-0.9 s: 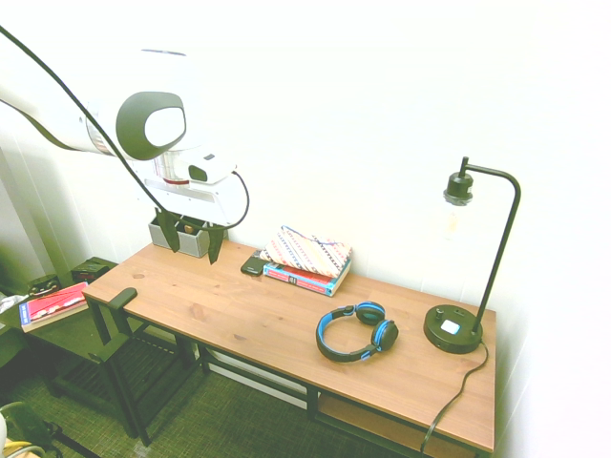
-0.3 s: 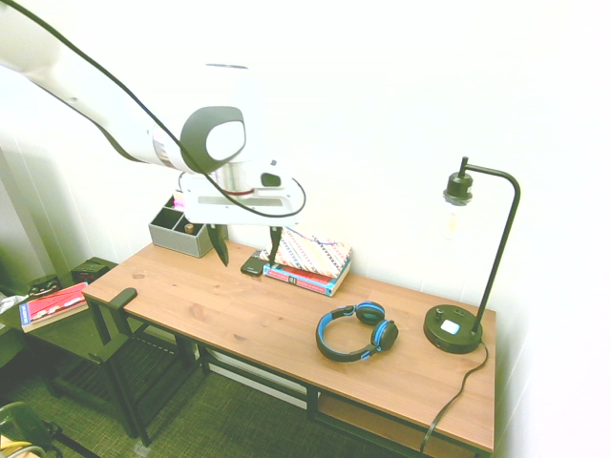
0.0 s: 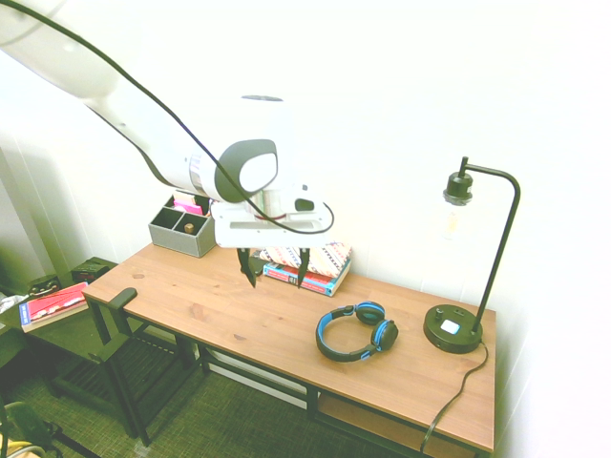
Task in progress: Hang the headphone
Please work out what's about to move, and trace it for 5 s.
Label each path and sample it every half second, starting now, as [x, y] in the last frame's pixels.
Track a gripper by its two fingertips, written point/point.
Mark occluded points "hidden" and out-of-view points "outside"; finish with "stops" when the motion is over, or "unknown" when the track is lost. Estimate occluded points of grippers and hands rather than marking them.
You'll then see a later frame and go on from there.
black and blue headphones: [357, 332] [357, 332] [357, 332] [355, 331] [354, 336] [351, 339] [302, 295] [152, 306] [69, 330] [75, 349] [92, 356]
gripper: [304, 290]/[263, 290] [330, 333]/[291, 333] [330, 338]/[296, 337] [325, 337]/[304, 336] [316, 336]/[313, 335] [313, 326]/[313, 325] [264, 258]/[263, 257] [118, 276]/[118, 276] [7, 303]/[6, 303] [40, 326]/[40, 326] [61, 334]/[61, 334]

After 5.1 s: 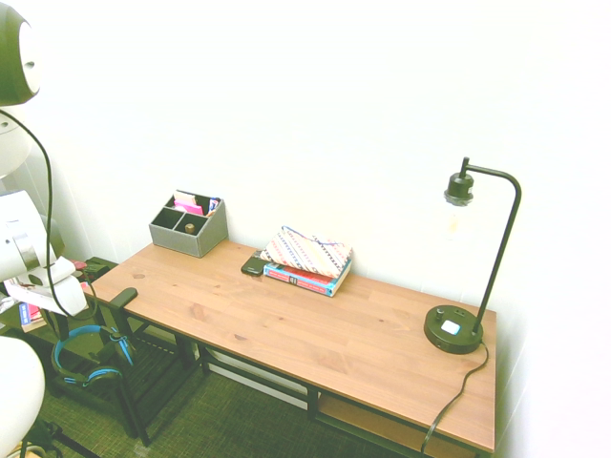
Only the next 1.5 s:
black and blue headphones: [95, 357] [110, 355] [115, 360] [119, 364]
gripper: [65, 337]/[64, 336] [81, 335]/[80, 335] [82, 332]/[79, 331] [102, 285]/[88, 281]

